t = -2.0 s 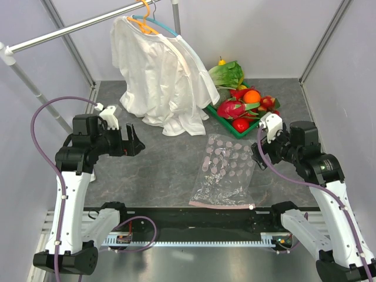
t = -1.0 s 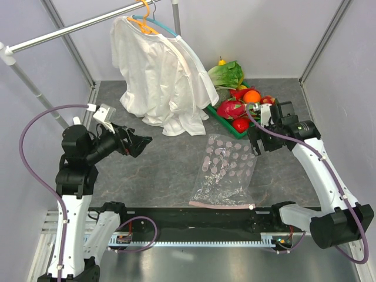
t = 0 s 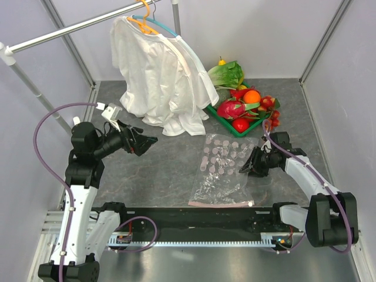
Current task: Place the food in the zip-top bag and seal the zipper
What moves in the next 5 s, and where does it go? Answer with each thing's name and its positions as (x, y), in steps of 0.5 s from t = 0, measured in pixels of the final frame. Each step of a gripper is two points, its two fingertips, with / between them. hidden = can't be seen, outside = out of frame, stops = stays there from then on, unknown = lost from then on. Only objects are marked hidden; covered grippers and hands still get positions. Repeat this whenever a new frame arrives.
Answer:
clear zip-top bag with pink dots: (224, 170) (210, 166) (205, 165) (205, 166) (201, 159) (199, 155) (197, 152) (196, 148) (194, 145) (193, 142) (192, 142)
left gripper: (158, 139)/(143, 130) (171, 169)/(160, 161) (191, 198)/(189, 174) (215, 190)/(203, 159) (211, 175)/(205, 161) (206, 167)/(202, 159) (201, 162)/(198, 155) (197, 156)/(195, 150) (192, 150)/(191, 146) (188, 145)/(187, 142) (188, 145)/(187, 143)
right gripper: (239, 172)/(247, 172) (224, 162)/(228, 163) (217, 159)/(219, 160) (215, 156)/(217, 158) (214, 151)/(216, 155) (211, 150)/(213, 154) (207, 151)/(208, 154) (203, 151)/(204, 154) (199, 151)/(200, 154) (195, 151)/(196, 154) (196, 151)/(196, 154)

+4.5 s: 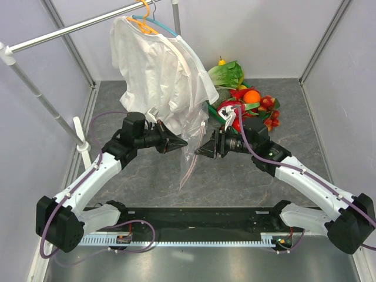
clear zip-top bag with pink dots: (193, 142) (192, 142) (192, 143) (191, 144) (190, 145) (190, 145) (189, 146) (189, 147) stops

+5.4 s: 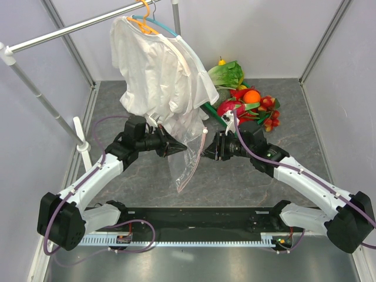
clear zip-top bag with pink dots: (186, 150) (182, 154) (178, 157) (177, 157) (177, 157) (176, 156) (176, 156) (177, 156) (178, 157) (182, 156) (185, 153)
left gripper: (187, 149)/(187, 147) (188, 150)/(187, 148) (189, 151)/(188, 149) (188, 150)/(187, 148) (187, 150)/(187, 148) (187, 149)/(186, 147) (186, 149)/(186, 147) (186, 150)/(186, 148) (186, 152)/(186, 150) (181, 146)/(182, 142) (195, 156)/(192, 149)
right gripper: (202, 152)/(201, 156) (198, 154)/(197, 157) (194, 157)/(193, 159) (195, 158)/(194, 161) (197, 160)/(196, 162) (198, 161)/(197, 164) (199, 160)/(198, 163) (199, 159)/(198, 162) (199, 159)/(199, 162) (201, 157)/(201, 160) (201, 153)/(201, 156)

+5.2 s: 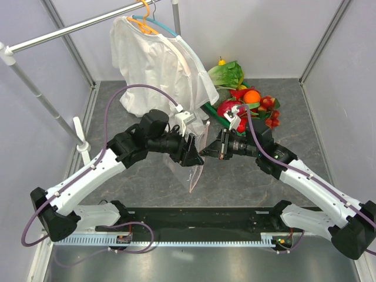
green lettuce head: (226, 75) (226, 75) (226, 75) (226, 75) (226, 75) (226, 75) (226, 75) (225, 76) (224, 76) (222, 74) (222, 59)
left gripper: (204, 163)/(199, 155) (195, 153)/(195, 150) (192, 150)/(191, 148) (186, 148)/(185, 145) (180, 145)/(180, 142) (181, 142)/(181, 139) (182, 141)/(182, 139) (181, 141)/(181, 139) (180, 143)/(179, 141) stops
right gripper: (200, 152)/(200, 155) (199, 153)/(198, 156) (200, 155)/(200, 157) (210, 149)/(211, 151) (219, 143)/(221, 145) (237, 101)/(244, 105) (236, 74)/(244, 80) (227, 65)/(236, 71) (221, 70)/(229, 77) (222, 72)/(230, 78) (225, 58)/(233, 64)

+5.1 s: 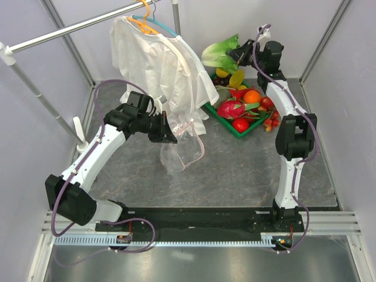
clear zip-top bag with pink dots: (182, 147) (181, 148) (181, 149) (182, 149) (180, 155) (176, 153) (174, 153) (182, 151) (186, 145) (184, 138) (183, 139)
green lettuce head: (222, 55) (258, 51) (238, 113) (206, 137) (194, 140) (189, 145) (185, 153) (176, 166) (175, 159) (180, 156) (181, 155)
left gripper: (177, 143)/(177, 141) (177, 145)/(177, 142) (177, 146)/(177, 143) (179, 144)/(179, 142) (179, 142)/(179, 139) (177, 140)/(177, 138) (175, 142)/(175, 140) (176, 146)/(176, 144) (177, 142)/(177, 140) (179, 138)/(179, 135) (178, 136)/(178, 133)
right gripper: (226, 53)/(233, 60) (260, 53)/(266, 60) (244, 115)/(248, 118) (211, 137)/(215, 139) (195, 141)/(199, 143) (187, 149)/(189, 153) (185, 157)/(188, 162) (179, 170)/(184, 178) (183, 153)/(197, 170) (204, 155)/(219, 166) (203, 162)/(210, 167)

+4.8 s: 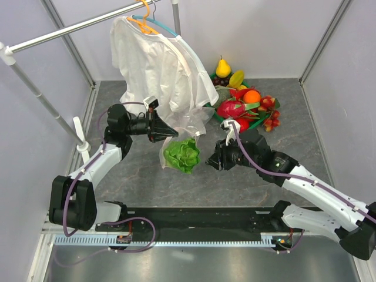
clear zip-top bag with pink dots: (184, 139) (182, 140) (183, 140) (182, 139) (182, 139) (182, 137) (181, 135) (180, 133) (179, 131) stops
green lettuce head: (182, 155) (180, 155) (181, 155) (181, 154) (182, 154) (182, 152) (181, 150) (180, 147) (181, 143) stops
left gripper: (179, 136)/(179, 133) (178, 136)/(177, 133) (178, 136)/(178, 133) (178, 135)/(178, 133) (178, 135)/(178, 133) (178, 134)/(178, 131) (178, 133)/(178, 130) (178, 132)/(178, 129) (177, 125)/(176, 123) stops
right gripper: (206, 162)/(215, 167) (198, 163)/(202, 166) (199, 166)/(203, 168) (197, 163)/(201, 165) (198, 165)/(202, 168) (195, 164)/(199, 166) (192, 160)/(196, 163) (192, 156)/(196, 159) (194, 151)/(198, 154) (192, 148)/(197, 152) (195, 148)/(198, 151)

